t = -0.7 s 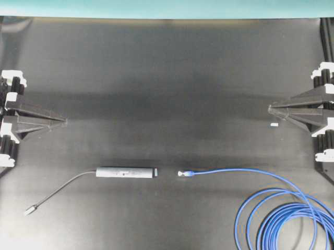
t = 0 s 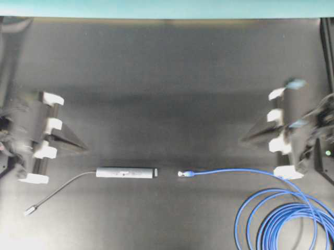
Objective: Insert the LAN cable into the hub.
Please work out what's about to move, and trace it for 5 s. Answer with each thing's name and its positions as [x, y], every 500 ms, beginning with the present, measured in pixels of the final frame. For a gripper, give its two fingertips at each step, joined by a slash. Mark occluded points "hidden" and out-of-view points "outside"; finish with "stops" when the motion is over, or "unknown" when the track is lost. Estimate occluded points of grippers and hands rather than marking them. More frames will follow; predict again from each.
silver USB hub: [125, 172] [125, 172] [125, 172] [125, 172] [125, 172] [124, 173] [124, 171] [124, 168] [125, 165] [126, 165] [130, 166]
robot's left gripper: [96, 146]/[95, 149] [108, 154]/[108, 157] [114, 147]/[109, 176] [116, 152]/[112, 179] [127, 159]/[124, 184] [127, 167]/[126, 178] [133, 160]/[133, 172] [134, 156]/[134, 169] [135, 157]/[135, 169] [135, 157]/[135, 170] [138, 159]/[137, 172]
robot's right gripper: [239, 140]/[239, 135] [222, 145]/[221, 140] [217, 147]/[216, 143] [213, 147]/[213, 142] [212, 147]/[213, 142] [214, 147]/[214, 143] [219, 159]/[220, 149] [197, 180]/[196, 151] [189, 183]/[188, 155] [187, 180]/[186, 172] [185, 175]/[185, 167]

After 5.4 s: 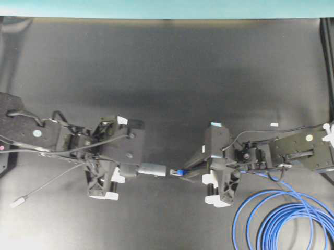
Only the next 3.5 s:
robot's left gripper: [148, 160]/[145, 174] [151, 161]/[149, 175] [152, 161]/[150, 175] [158, 160]/[156, 173] [161, 160]/[159, 173] [148, 159]/[146, 172] [145, 157]/[143, 170] [144, 152]/[141, 175]
robot's right gripper: [179, 176]/[179, 168] [175, 177]/[175, 168] [174, 176]/[174, 167] [173, 173]/[174, 164] [172, 172]/[173, 163] [179, 171]/[180, 157] [201, 183]/[203, 151] [210, 182]/[211, 149]

